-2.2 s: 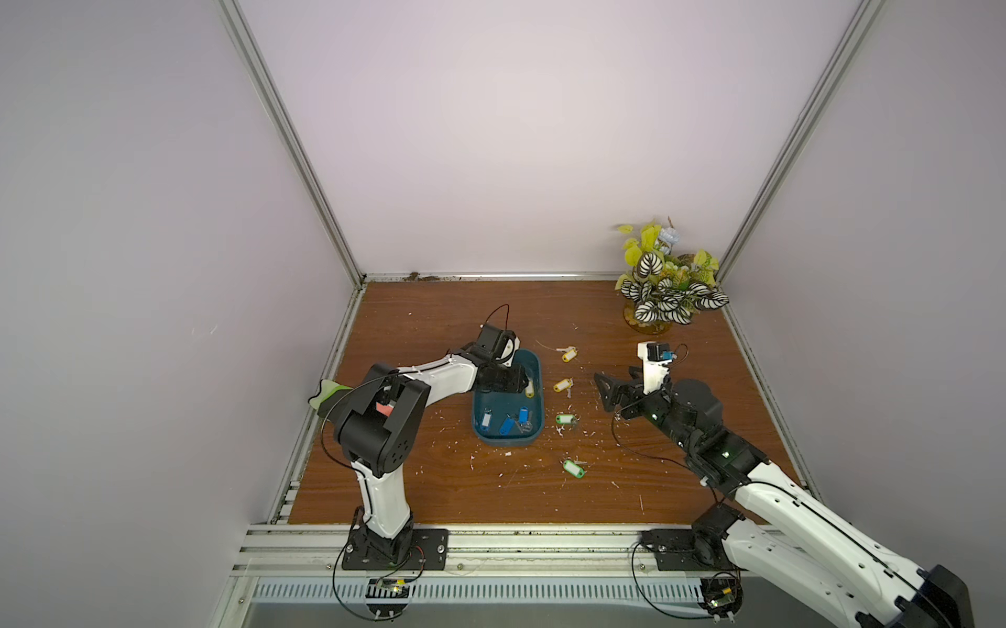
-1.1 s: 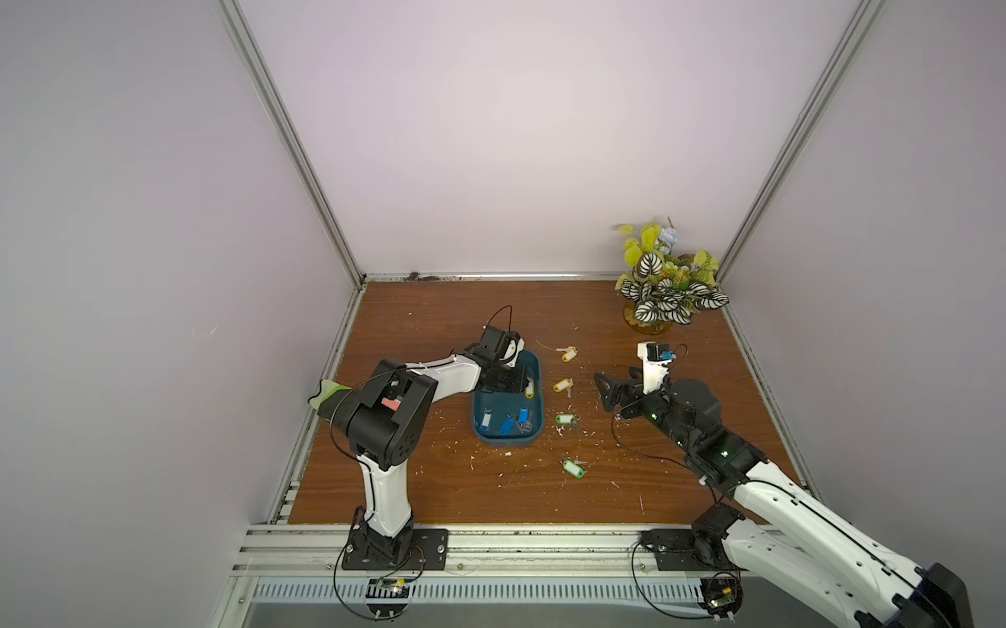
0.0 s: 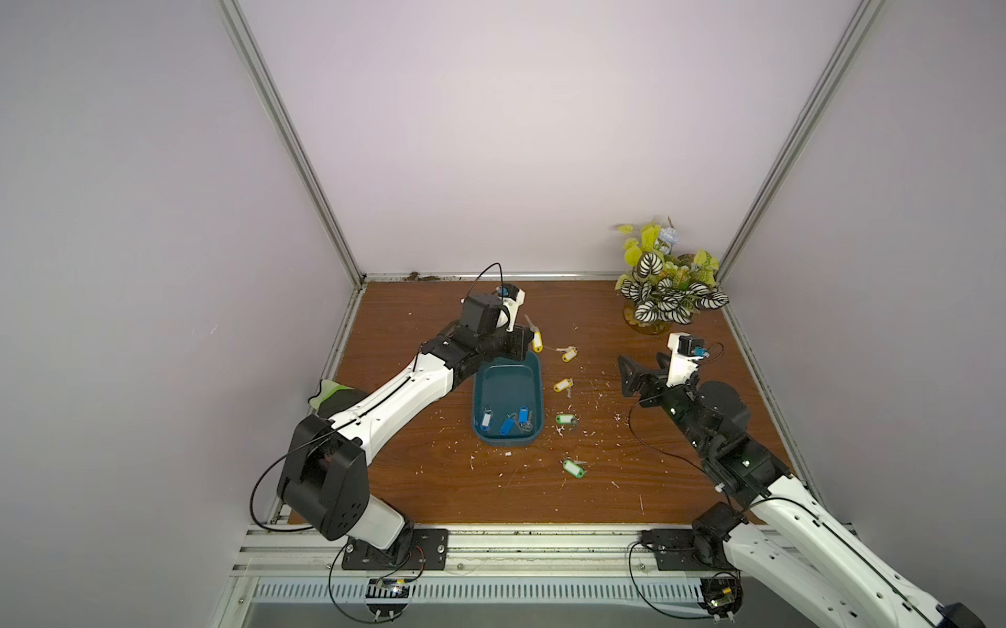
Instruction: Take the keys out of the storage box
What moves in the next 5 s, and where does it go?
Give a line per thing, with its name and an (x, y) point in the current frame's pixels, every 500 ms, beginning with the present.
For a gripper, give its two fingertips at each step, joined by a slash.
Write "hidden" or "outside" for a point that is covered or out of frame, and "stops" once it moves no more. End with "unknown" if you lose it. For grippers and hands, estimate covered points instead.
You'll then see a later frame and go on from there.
key with yellow tag: (536, 338) (577, 338) (598, 349) stops
robot's left gripper: (533, 336)/(533, 336) (583, 337)/(583, 337) (597, 347)/(597, 347) (598, 344)/(598, 344) (582, 341)/(595, 346) (536, 317)/(564, 326) (479, 369)/(516, 371) (485, 395)/(509, 394) (485, 406)/(501, 405) (487, 409)/(498, 409) (490, 410)/(494, 409)

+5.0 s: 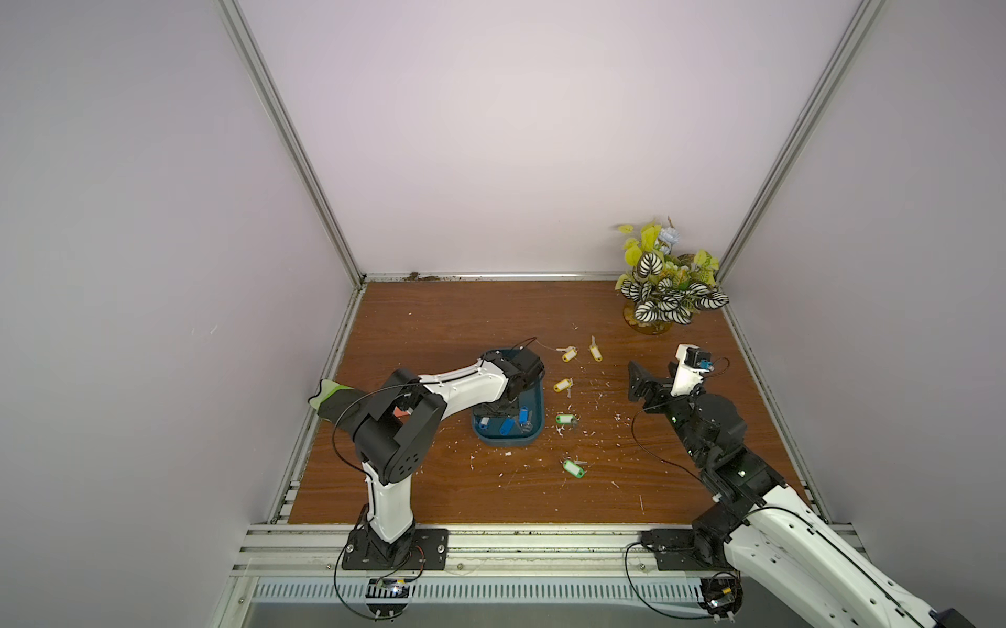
key with white-labelled blue tag: (486, 419) (491, 415) (508, 392) hidden hidden hidden (585, 393) (590, 389) stops
robot's left gripper: (490, 410)/(494, 409) (489, 405)/(489, 405) (494, 384)/(494, 384) (543, 359)/(543, 359) (592, 370)/(592, 370) (597, 379)/(597, 379) (599, 383)/(599, 383) (603, 379)/(603, 379) (586, 363)/(604, 372) (498, 329)/(535, 332) (399, 350)/(434, 330)
robot's right gripper: (631, 363)/(668, 363) (631, 362)/(669, 363) (639, 361)/(679, 363) (652, 355)/(695, 357) (658, 357)/(702, 360) (666, 349)/(713, 355) (671, 338)/(716, 346) (667, 336)/(711, 342) (649, 328)/(687, 326) (579, 338)/(603, 327) (517, 384)/(535, 368)

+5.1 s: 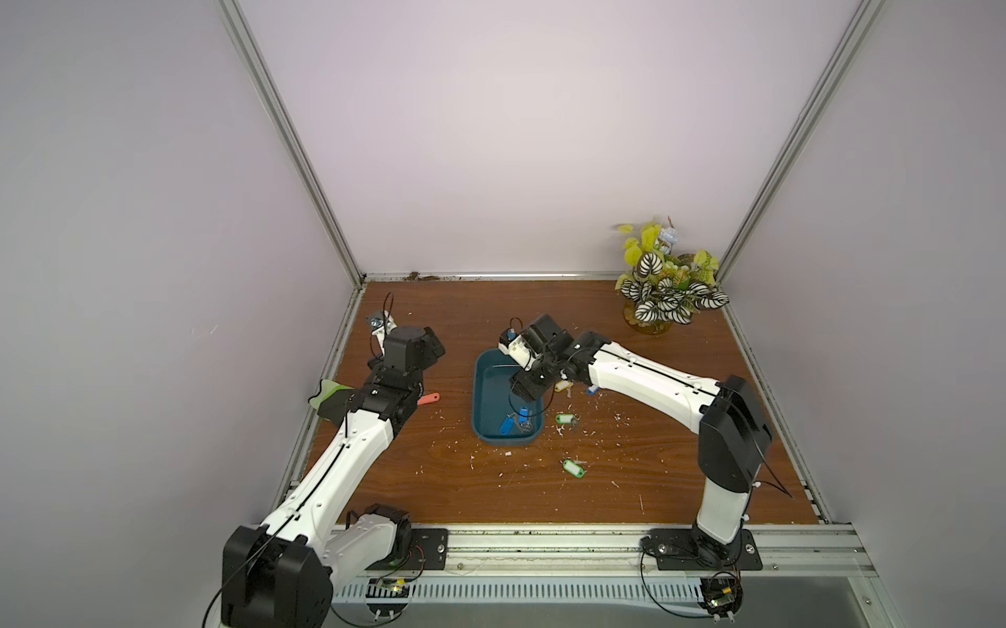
key with blue tag: (523, 419) (523, 419) (523, 419) (523, 419) (523, 419) (523, 419) hidden hidden hidden hidden (520, 396)
robot's right gripper: (514, 389)/(530, 372) (501, 423)/(513, 407) (502, 419)/(511, 407) (507, 414)/(507, 414) (502, 403)/(502, 403) (500, 413)/(510, 400) (510, 428)/(521, 413) (506, 421)/(516, 409) (504, 403)/(515, 393) (501, 407)/(511, 397) (501, 405)/(507, 398)

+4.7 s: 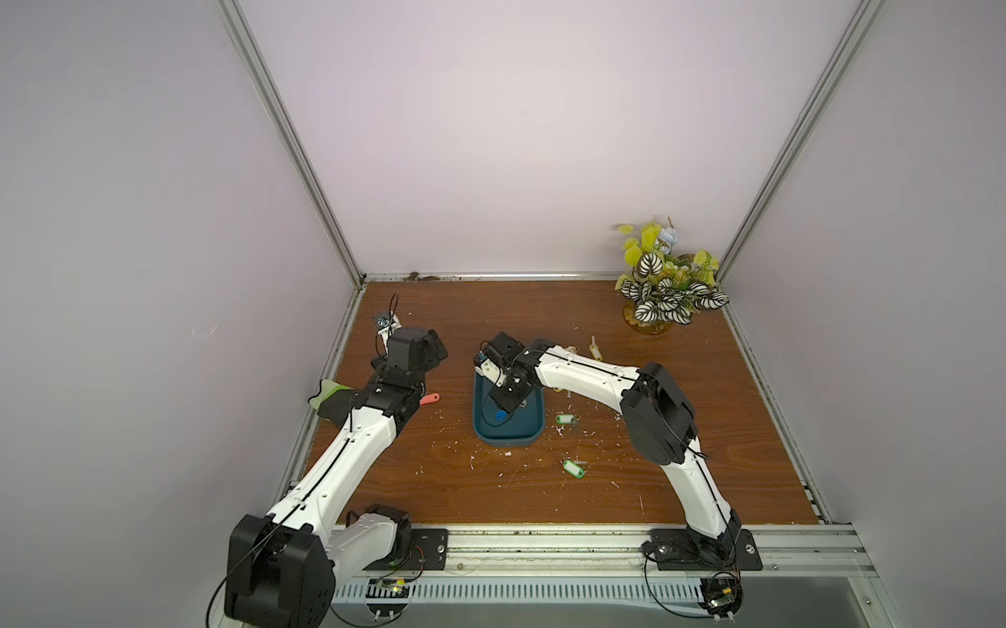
key with blue tag: (501, 413) (500, 413) (504, 405) (550, 398) (590, 414) (600, 420) (605, 422) stops
robot's left gripper: (394, 353)/(430, 334) (394, 354)/(430, 334) (396, 353)/(431, 334) (411, 348)/(446, 333) (428, 357)/(462, 345) (435, 360)/(467, 349) (444, 355)/(476, 349) (455, 349)/(483, 346) (495, 361)/(521, 368) (503, 390)/(522, 395) (516, 397)/(533, 402)
robot's right gripper: (500, 405)/(510, 394) (502, 399)/(502, 399) (503, 394)/(503, 394) (547, 378)/(547, 378) (601, 410)/(601, 410) (606, 408)/(606, 408) (613, 415)/(615, 415) (608, 396)/(625, 395) (630, 361)/(670, 356) (640, 361)/(682, 359) (641, 361)/(683, 360)

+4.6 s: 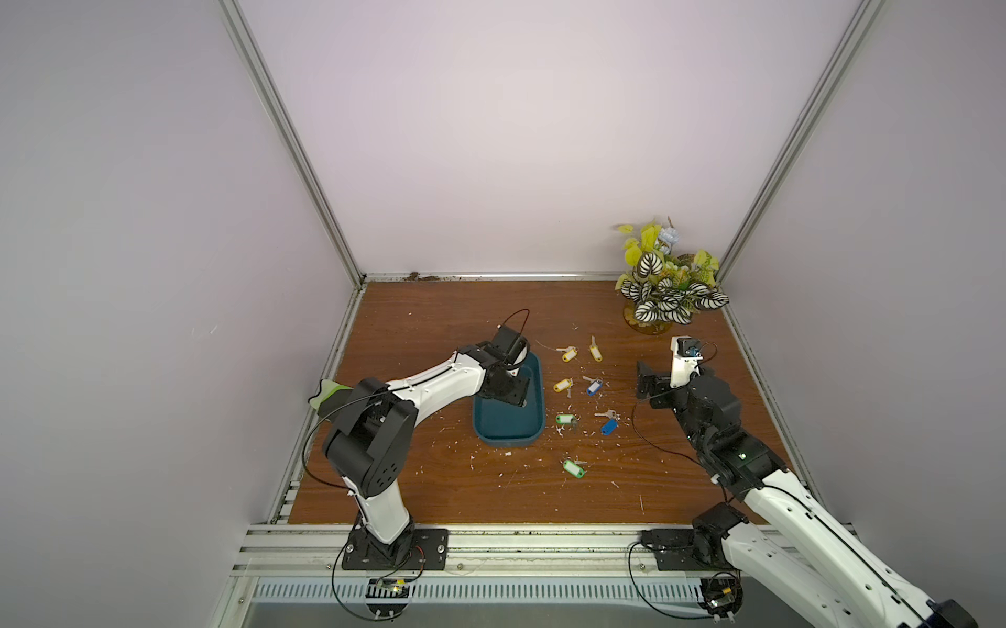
robot's left gripper: (507, 392)/(527, 396) (516, 398)/(532, 401) (515, 399)/(526, 401) (514, 396)/(525, 399) (516, 387)/(529, 389) (515, 389)/(526, 391) (515, 393)/(522, 395) (517, 392)/(517, 392) (527, 372)/(527, 372) (592, 416)/(592, 416) (611, 462)/(611, 462)
robot's right gripper: (639, 362)/(681, 359) (641, 361)/(684, 360) (640, 362)/(683, 360) (638, 364)/(680, 362) (637, 364)/(679, 362) (637, 364)/(679, 362) (637, 364)/(679, 362) (637, 366)/(679, 364) (650, 363)/(693, 364) (690, 336)/(735, 345) (700, 314)/(748, 322)

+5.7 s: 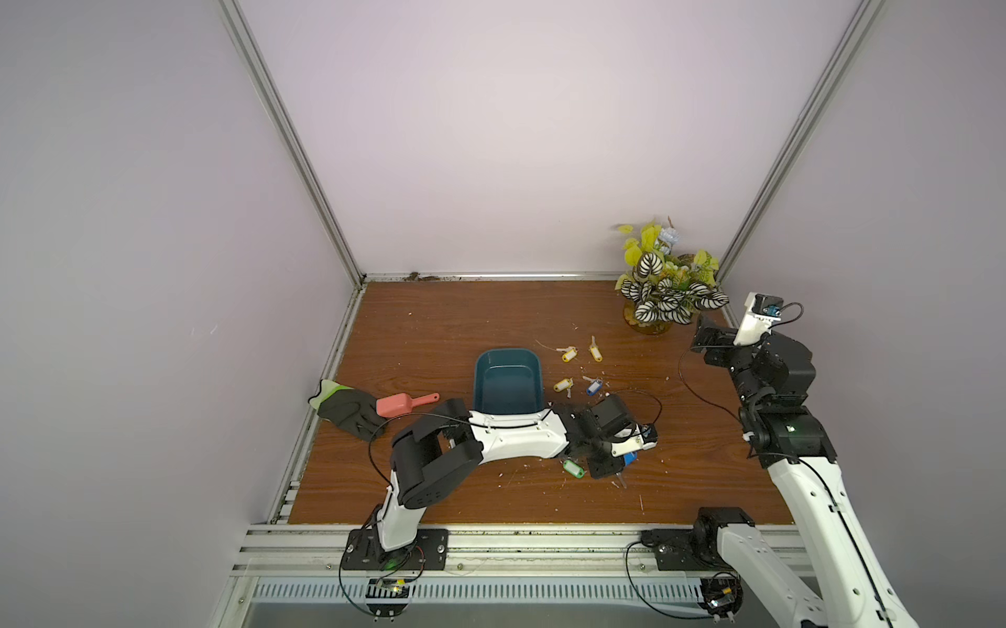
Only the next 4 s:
robot's left gripper: (619, 459)/(622, 466) (614, 418)/(625, 441) (488, 326)/(522, 336) (414, 351)/(449, 343) (388, 362)/(425, 349) (381, 370)/(420, 359) (388, 375)/(427, 369) (386, 366)/(424, 359) unknown
robot's right gripper: (701, 315)/(750, 322) (703, 315)/(751, 322) (697, 339)/(744, 348) (686, 385)/(727, 397) (673, 375)/(711, 384) (661, 363)/(699, 367) stops

